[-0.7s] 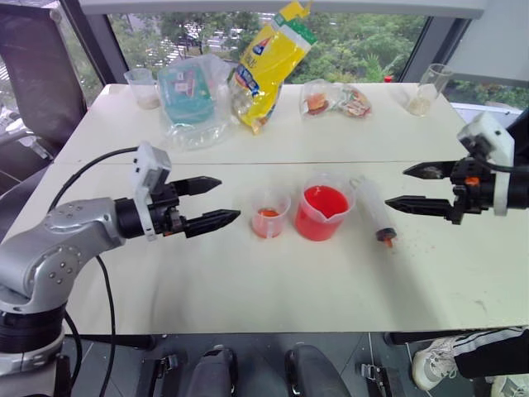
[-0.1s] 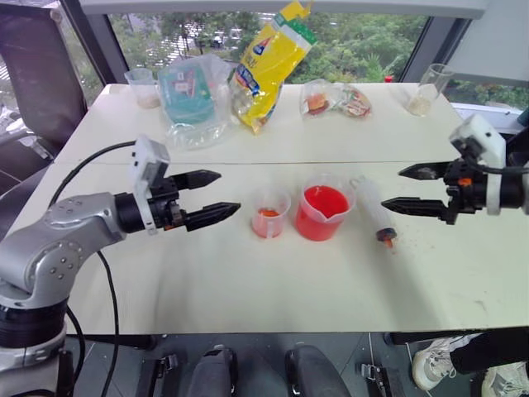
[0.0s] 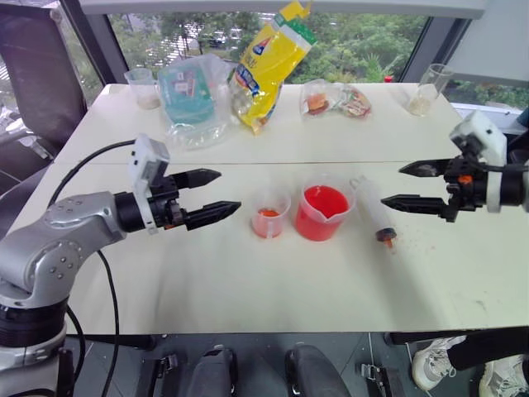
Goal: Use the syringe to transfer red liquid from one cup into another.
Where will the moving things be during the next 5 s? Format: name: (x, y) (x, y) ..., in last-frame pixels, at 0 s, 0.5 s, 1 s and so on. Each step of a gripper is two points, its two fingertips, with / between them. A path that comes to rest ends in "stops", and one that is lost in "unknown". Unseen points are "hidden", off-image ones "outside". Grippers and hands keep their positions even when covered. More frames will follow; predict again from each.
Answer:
clear plastic syringe: (374, 211) (374, 211) (374, 211) (377, 211) (366, 155) (341, 125) (328, 159) (325, 164) (325, 167) (331, 165) (333, 163)
left gripper: (222, 174)/(241, 203) (222, 175)/(243, 204) (223, 175)/(245, 205) (223, 175)/(246, 205) (227, 160)/(248, 190) (247, 132)/(265, 163) (294, 124)/(307, 157) (319, 127)/(334, 158) (329, 128)/(341, 141) (334, 125)/(343, 131) (336, 120)/(345, 124)
right gripper: (380, 200)/(398, 170) (371, 203)/(388, 182) (362, 205)/(378, 193) (356, 206)/(371, 202) (344, 147)/(364, 142) (322, 115)/(347, 109) (309, 152)/(334, 145) (306, 160)/(331, 152) (306, 162)/(331, 154) (312, 161)/(337, 153) (314, 162)/(339, 155)

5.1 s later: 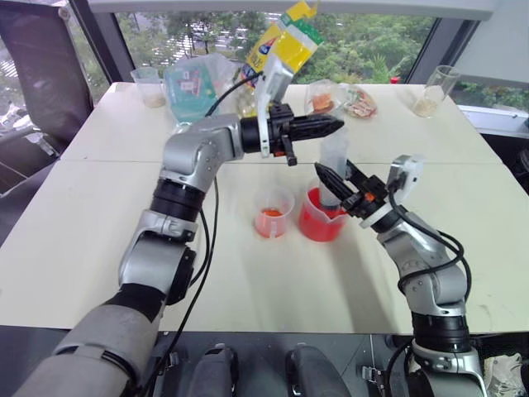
clear plastic syringe: (333, 162) (328, 140) (323, 118) (300, 122) (282, 145) (271, 157) (270, 158) (268, 161) (268, 163) (277, 157) (304, 96)
left gripper: (336, 119)/(345, 123) (297, 111)/(311, 122) (257, 103)/(276, 122) (243, 109)/(266, 130) (259, 105)/(283, 128) (268, 100)/(291, 120) (268, 99)/(283, 109) (265, 110)/(278, 117) (265, 115)/(277, 123) (261, 121)/(285, 146) (215, 118)/(238, 141)
right gripper: (314, 163)/(339, 156) (308, 142)/(334, 133) (301, 120)/(328, 110) (280, 124)/(306, 112) (262, 145)/(286, 133) (252, 157)/(276, 145) (251, 161)/(275, 147) (249, 165)/(272, 151) (248, 164)/(272, 150) (259, 155)/(282, 138) (286, 83)/(312, 76)

